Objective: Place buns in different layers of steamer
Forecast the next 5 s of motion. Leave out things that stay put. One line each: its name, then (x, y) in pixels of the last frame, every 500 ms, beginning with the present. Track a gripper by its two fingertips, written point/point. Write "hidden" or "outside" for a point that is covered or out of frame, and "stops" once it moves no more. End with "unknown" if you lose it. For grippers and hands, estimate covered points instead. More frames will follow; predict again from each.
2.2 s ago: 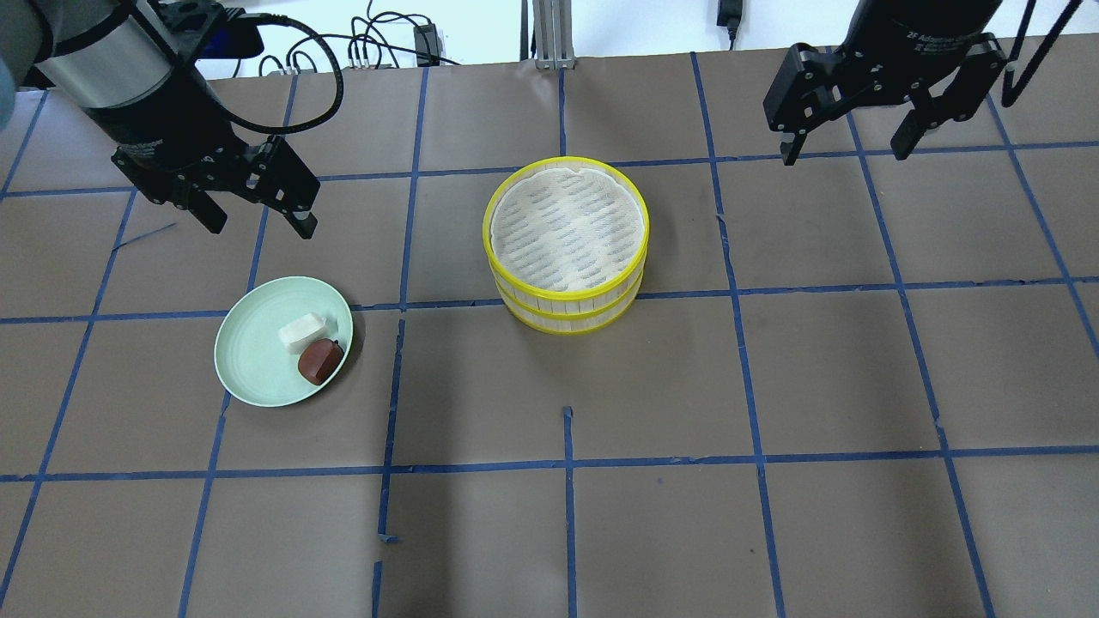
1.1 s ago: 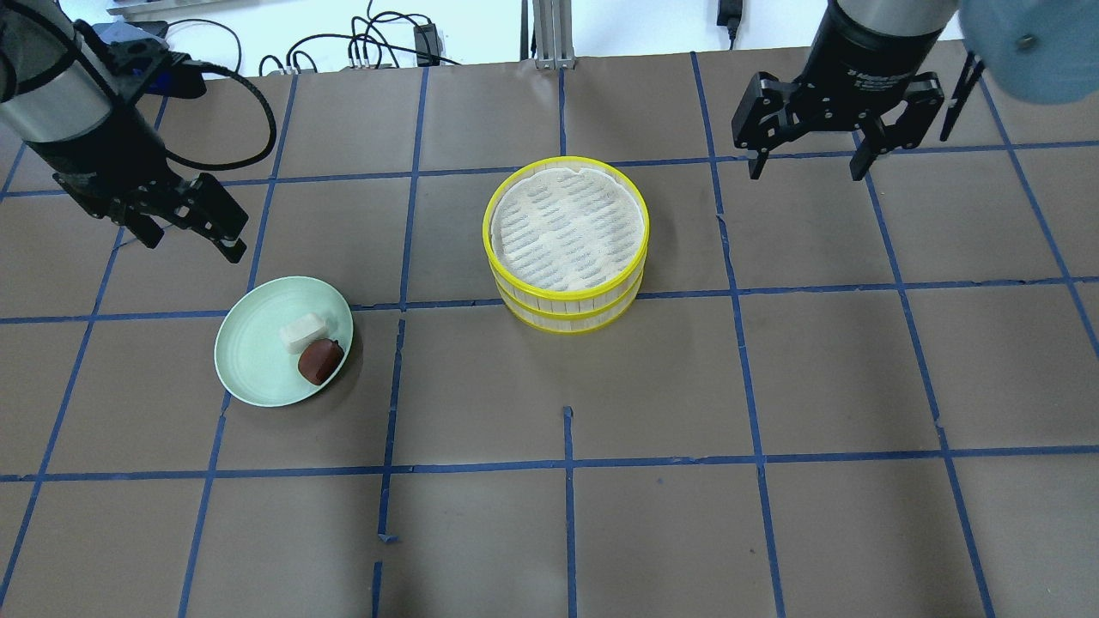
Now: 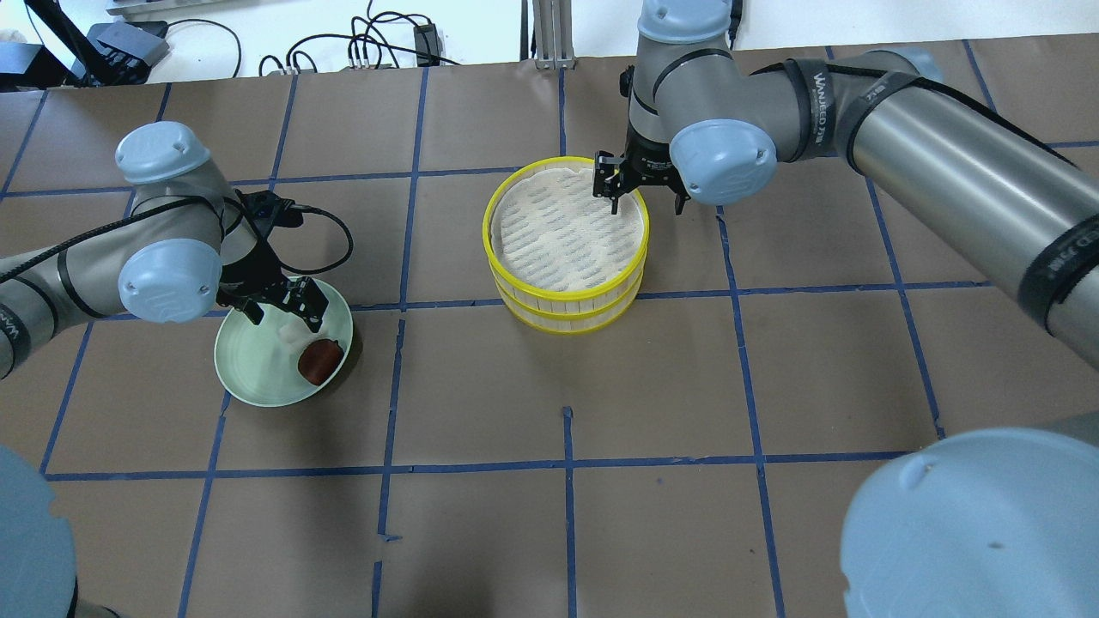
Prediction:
white bun: (299, 331) (290, 328) (294, 298) (355, 253) (478, 215) (543, 209) (556, 225) hidden hidden hidden hidden
yellow steamer layer with white liner: (565, 235) (566, 235) (597, 225) (709, 201) (827, 183) (846, 176) (810, 172) (673, 170) (580, 195) (561, 212) (563, 219)
robot's left gripper: (262, 322)/(318, 328) (281, 331)/(311, 333) (288, 305)/(293, 305) (340, 244)/(345, 243) (485, 207)/(489, 205) (538, 209)/(556, 195) (471, 198)/(528, 177) (303, 236)/(364, 232) (246, 325)/(303, 321) (264, 352)/(318, 345) (278, 361)/(323, 354)
robot's right gripper: (617, 205)/(678, 206) (630, 222)/(661, 223) (658, 226)/(664, 227) (790, 187)/(797, 187) (952, 160)/(960, 159) (964, 161)/(972, 160) (944, 162)/(952, 161) (755, 167)/(762, 168) (640, 202)/(646, 202) (640, 213)/(645, 214) (641, 220)/(647, 221)

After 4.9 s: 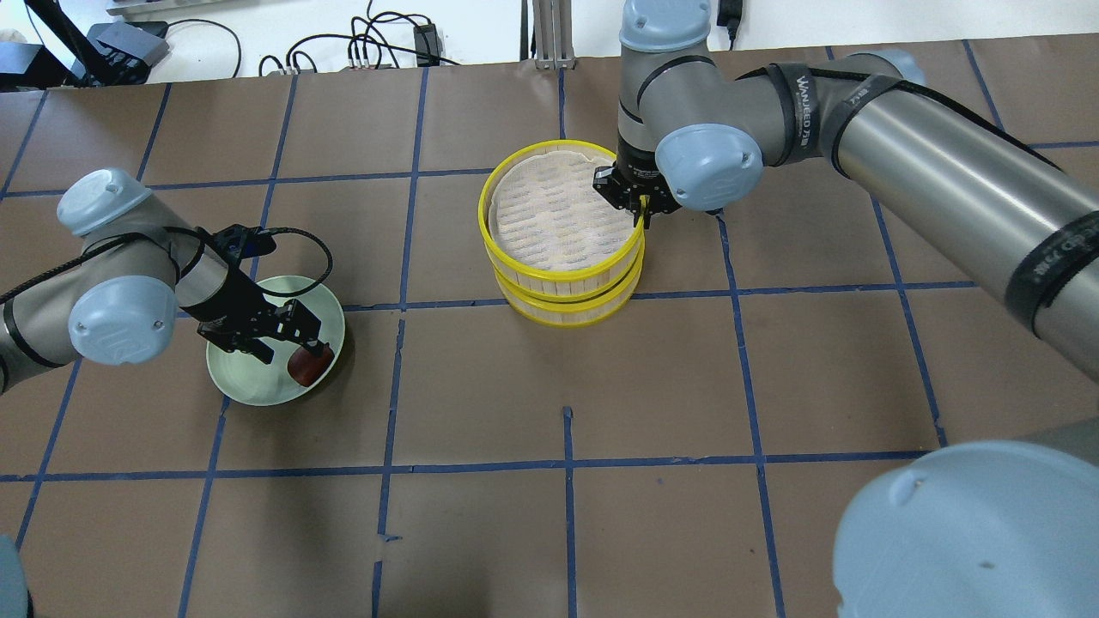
brown bun: (309, 362) (314, 362) (296, 329) (285, 286) (349, 245) (426, 221) (471, 225) (516, 230) (538, 232) stops
robot's left gripper: (273, 360)/(322, 353) (306, 360)/(320, 358) (291, 321)/(296, 320) (268, 276)/(273, 275) (357, 233)/(362, 231) (482, 195)/(486, 193) (536, 202)/(552, 192) (509, 204)/(565, 169) (401, 191)/(466, 174) (251, 235)/(332, 222) (201, 265)/(292, 256)
robot's right gripper: (640, 220)/(646, 221) (644, 224)/(650, 225) (644, 230)/(649, 231) (637, 229)/(653, 230) (680, 172)/(753, 178) (776, 131)/(870, 132) (778, 141)/(873, 139) stops

